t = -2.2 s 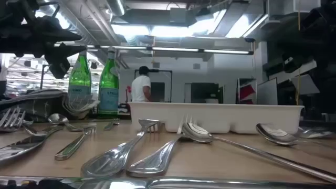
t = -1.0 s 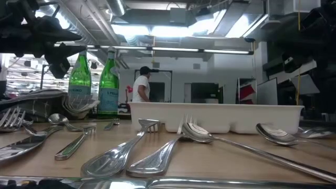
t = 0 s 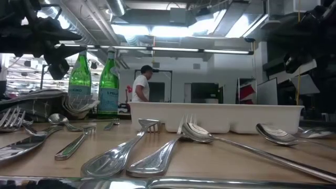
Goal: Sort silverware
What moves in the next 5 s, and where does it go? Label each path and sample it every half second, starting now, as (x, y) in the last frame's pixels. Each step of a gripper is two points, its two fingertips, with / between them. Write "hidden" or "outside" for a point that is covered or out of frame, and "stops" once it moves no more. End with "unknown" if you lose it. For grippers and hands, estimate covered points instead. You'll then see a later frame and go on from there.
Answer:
small silver teaspoon: (65, 123) (65, 123) (65, 123) (65, 123) (65, 123) (65, 123) (65, 123) (65, 123) (63, 123) (72, 119) (104, 110)
silver table knife: (25, 144) (25, 144) (25, 144) (25, 144) (25, 144) (25, 144) (25, 144) (26, 144) (35, 141) (49, 138) (49, 138)
silver spoon: (29, 126) (29, 126) (29, 126) (29, 126) (29, 126) (29, 126) (29, 126) (29, 126) (24, 124) (17, 121) (17, 121)
robot's left gripper: (84, 49)/(81, 40) (81, 43)/(77, 33) (80, 23)/(75, 13) (85, 55)/(82, 47) (54, 87)/(64, 82) (46, 107)/(59, 106) (57, 120)/(70, 119) (55, 125)/(68, 125) (57, 126)/(60, 126) (69, 124)/(70, 124) (120, 98)/(120, 97)

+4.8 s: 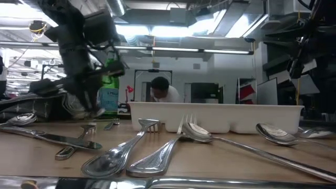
small silver teaspoon: (91, 114) (123, 104) (149, 96) hidden hidden hidden hidden hidden hidden hidden hidden
robot's left gripper: (97, 114)/(98, 114) (142, 85)/(143, 84) (153, 100)/(154, 99) (154, 110)/(158, 106) (160, 97)/(164, 91) (163, 69)/(165, 63) (159, 68)/(162, 63) (155, 73)/(158, 68) stops
robot's right gripper: (264, 36)/(263, 43) (264, 37)/(263, 43) (264, 37)/(262, 43) (264, 37)/(262, 43) (265, 31)/(264, 37) (272, 22)/(272, 29) (283, 65)/(287, 70) (304, 109)/(311, 110) (294, 116)/(301, 117) (287, 117)/(294, 118) (286, 127)/(293, 127)

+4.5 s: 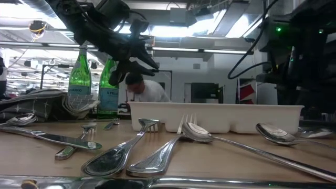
silver spoon: (311, 131) (311, 131) (312, 131) (315, 126) (316, 111) (278, 86) (210, 66) (181, 61) hidden hidden hidden
robot's left gripper: (154, 75)/(157, 69) (154, 75)/(157, 70) (153, 76)/(156, 71) (153, 75)/(156, 70) (153, 71)/(156, 65) (140, 52)/(142, 47) (123, 57)/(126, 51) (123, 57)/(126, 52) (119, 61)/(122, 56) (118, 62)/(120, 58) (94, 67)/(98, 61)
robot's right gripper: (287, 117)/(294, 118) (286, 127)/(293, 127) (293, 131)/(295, 131) (297, 126)/(297, 126) (293, 115)/(294, 115) (256, 90)/(256, 90) (200, 67)/(200, 68) (159, 77)/(160, 78) (154, 99)/(155, 100) (154, 110)/(156, 112) (150, 108)/(156, 113)

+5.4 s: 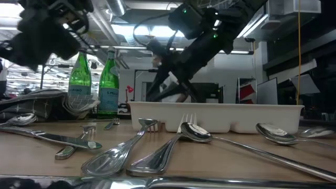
silver spoon: (17, 121) (17, 121) (17, 121) (17, 121) (18, 122) (23, 119) (47, 103) (78, 86) (132, 63) (147, 88) hidden
robot's left gripper: (32, 71)/(39, 67) (0, 91)/(10, 89) (1, 109)/(12, 108) (3, 117)/(15, 115) outside/(10, 128) (6, 130)/(8, 130) (28, 121)/(29, 121) (101, 86)/(101, 85) (140, 64)/(141, 63) (151, 88)/(151, 88) (150, 112)/(151, 111)
robot's right gripper: (148, 93)/(152, 99) (148, 50)/(151, 57) (151, 32)/(154, 39) (156, 18)/(158, 26) outside/(166, 5) (190, 7)/(192, 13) (207, 23)/(209, 29) (208, 25)/(210, 31) (208, 25)/(210, 31) (214, 14)/(216, 21) outside/(225, 8)

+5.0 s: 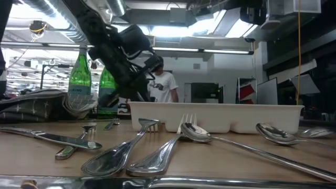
long thin-handled silver spoon: (293, 138) (293, 138) (293, 138) (293, 138) (293, 138) (292, 138) (292, 138) (292, 138) (293, 138) (293, 139) (286, 105)
robot's left gripper: (150, 112)/(151, 111) (152, 112)/(156, 108) (165, 97)/(169, 92) (171, 67)/(173, 60) (166, 70)/(168, 63) (161, 76)/(164, 69) stops
robot's right gripper: outside/(225, 8) outside/(228, 5) outside (256, 38)/(265, 47) (304, 118)/(318, 123) (297, 138)/(312, 143) (299, 137)/(314, 142) (299, 125)/(313, 128) (305, 146)/(320, 149) (313, 154)/(315, 155) (296, 111)/(298, 111)

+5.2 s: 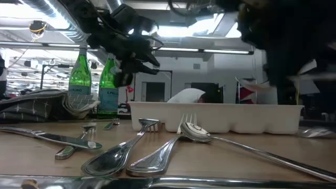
long thin-handled silver spoon: (281, 82) (193, 60) (167, 80) hidden hidden hidden hidden hidden hidden hidden hidden
robot's left gripper: (154, 72)/(157, 66) (125, 58)/(128, 53) (105, 67)/(108, 63) (105, 68)/(109, 64) (104, 68)/(108, 64) (104, 67)/(108, 63) (101, 64)/(105, 60) (100, 84)/(106, 80) (113, 110)/(120, 107) (111, 124)/(118, 122) (112, 127)/(115, 126)
robot's right gripper: (271, 83)/(272, 83) (178, 67)/(179, 68) (162, 77)/(163, 78) (156, 103)/(156, 103) (153, 111)/(154, 112) (152, 111)/(154, 112) (148, 107)/(156, 113) (159, 69)/(165, 75) (188, 39)/(191, 45) (206, 29)/(209, 34) (218, 34)/(220, 39)

